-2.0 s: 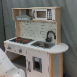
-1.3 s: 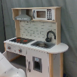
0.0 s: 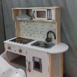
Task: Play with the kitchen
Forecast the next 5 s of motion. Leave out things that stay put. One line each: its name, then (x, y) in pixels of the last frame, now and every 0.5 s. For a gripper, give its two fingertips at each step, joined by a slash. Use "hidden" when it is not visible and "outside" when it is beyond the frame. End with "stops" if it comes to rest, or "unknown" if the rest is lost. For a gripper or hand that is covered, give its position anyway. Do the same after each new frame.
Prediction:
white oven door with window and gray handle: (1, 67) (1, 67) (1, 67) (1, 67) (1, 67) (1, 67) (1, 67) (1, 67) (2, 67) (4, 68) (7, 68)
robot gripper: outside outside outside outside outside outside outside outside outside (3, 65)/(2, 71) (7, 64)/(7, 70)

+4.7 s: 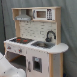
white oven door with window and gray handle: (5, 68) (9, 68) (13, 67) (16, 66) (16, 65) stops
robot gripper: (3, 65)/(2, 71) (10, 63)/(9, 70) (17, 62)/(16, 68) (20, 61)/(20, 67) (18, 59)/(17, 66) (12, 57)/(12, 63) (9, 55)/(8, 61) (6, 53)/(7, 59) (5, 51)/(7, 57) (5, 49)/(7, 56) (5, 48)/(8, 55)

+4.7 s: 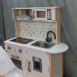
robot gripper: (5, 49)/(7, 55) (5, 48)/(8, 54) (5, 47)/(9, 53) (6, 46)/(10, 53) (6, 47)/(10, 53) (6, 46)/(10, 53) (7, 45)/(10, 52) (8, 45)/(10, 51) (8, 45)/(10, 50) (8, 46)/(10, 50) (8, 46)/(10, 49)

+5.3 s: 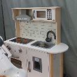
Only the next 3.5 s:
robot gripper: (8, 46)/(10, 49) (8, 47)/(10, 49) (7, 47)/(10, 49) (7, 47)/(10, 49) (7, 48)/(11, 48) (7, 48)/(11, 48) (7, 48)/(11, 48) (3, 50)/(9, 50)

